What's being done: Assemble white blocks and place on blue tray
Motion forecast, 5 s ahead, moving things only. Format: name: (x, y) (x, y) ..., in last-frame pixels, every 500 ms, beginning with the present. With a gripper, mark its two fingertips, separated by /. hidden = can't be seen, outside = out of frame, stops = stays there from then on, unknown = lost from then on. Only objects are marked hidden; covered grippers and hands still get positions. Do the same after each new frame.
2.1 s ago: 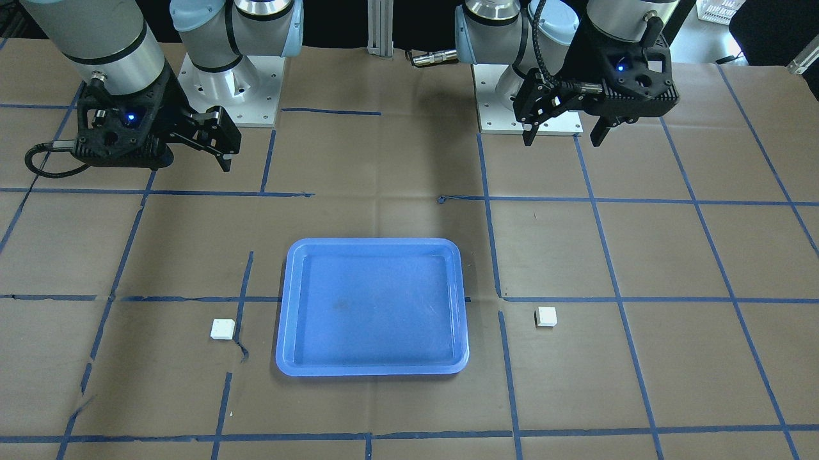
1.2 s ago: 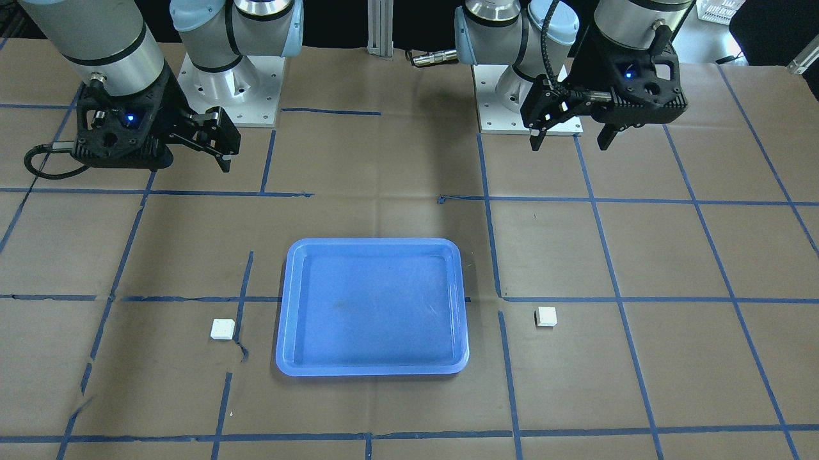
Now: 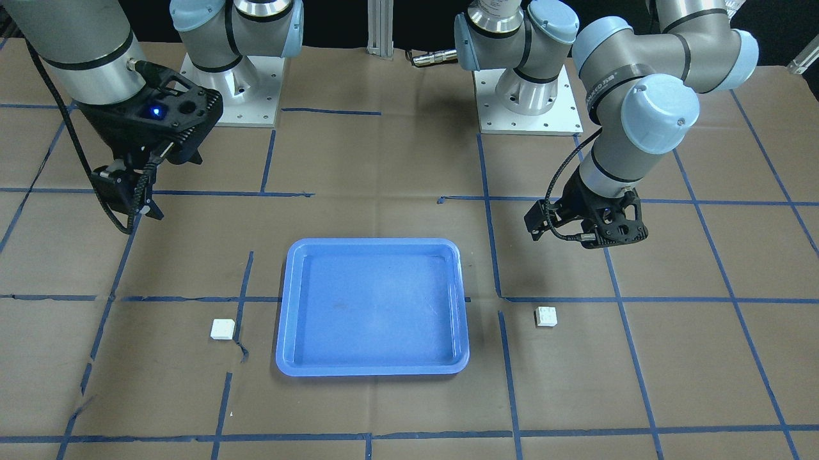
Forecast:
small white block: (546, 316) (546, 316) (546, 316) (547, 316) (549, 316) (551, 316) (503, 309) (449, 301) (422, 296) (394, 291) (385, 292)
robot's left gripper: (581, 231)/(535, 237) (578, 261)/(533, 267) (580, 294)/(535, 297) (575, 314)/(532, 313) (561, 315)/(535, 314) (558, 316)/(541, 316) (526, 313)/(509, 307) (455, 309)/(444, 294) (409, 297)/(407, 281) (393, 297)/(394, 281) (386, 305)/(386, 289)
robot's right gripper: (193, 168)/(158, 218) (146, 214)/(131, 271) (144, 265)/(130, 328) (154, 288)/(139, 350) (195, 292)/(184, 345) (211, 300)/(202, 349) (216, 307)/(208, 354) (221, 301)/(214, 348) (225, 310)/(220, 340) (224, 317)/(222, 336) (214, 321)/(210, 340)

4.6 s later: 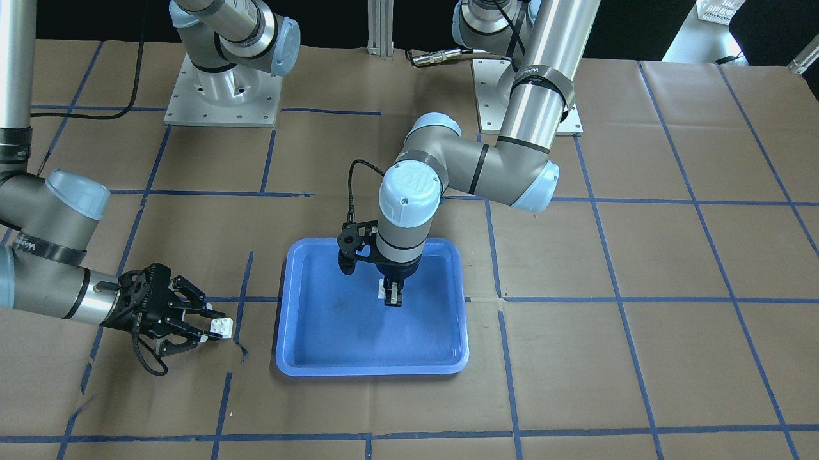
small white block: (223, 330) (218, 327) (213, 325) (221, 322) (266, 314) (312, 307) (351, 301) (358, 300) (363, 298) stops
robot's left gripper: (390, 299)/(391, 283) (385, 306)/(385, 290) (387, 315)/(385, 276) (400, 280)/(398, 233) (438, 203)/(428, 154) (459, 175)/(439, 128) (495, 174)/(455, 137) (555, 174)/(496, 149) (585, 155)/(519, 149) (583, 148)/(519, 148) (575, 149)/(512, 147)
robot's right gripper: (223, 319)/(220, 337) (210, 320)/(205, 339) (205, 317)/(198, 336) (224, 309)/(218, 328) (296, 299)/(291, 317) (343, 294)/(339, 311) (354, 293)/(352, 309) (362, 291)/(361, 307) stops

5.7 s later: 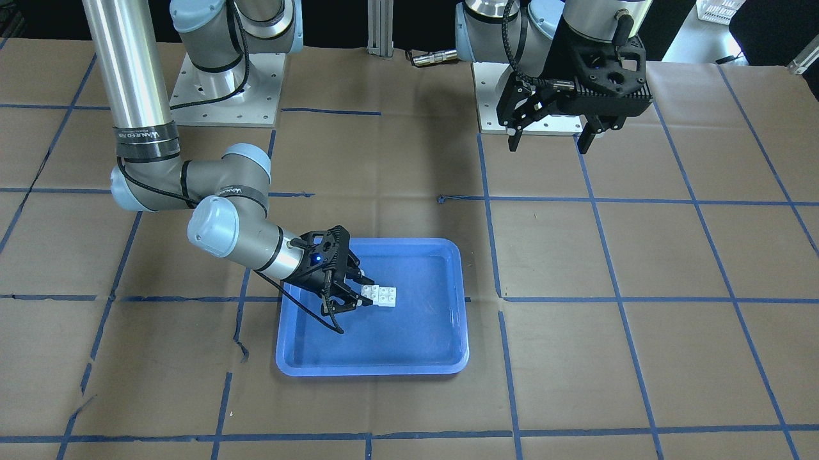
robot's right gripper: (372, 286)/(370, 303) (371, 286)/(370, 303) (371, 287)/(370, 303) (372, 287)/(370, 303) (372, 284)/(370, 306) (367, 274)/(362, 317) (343, 275)/(330, 319) (290, 259)/(256, 300) (243, 231)/(185, 247) (210, 172)/(143, 172) (212, 162)/(145, 159)

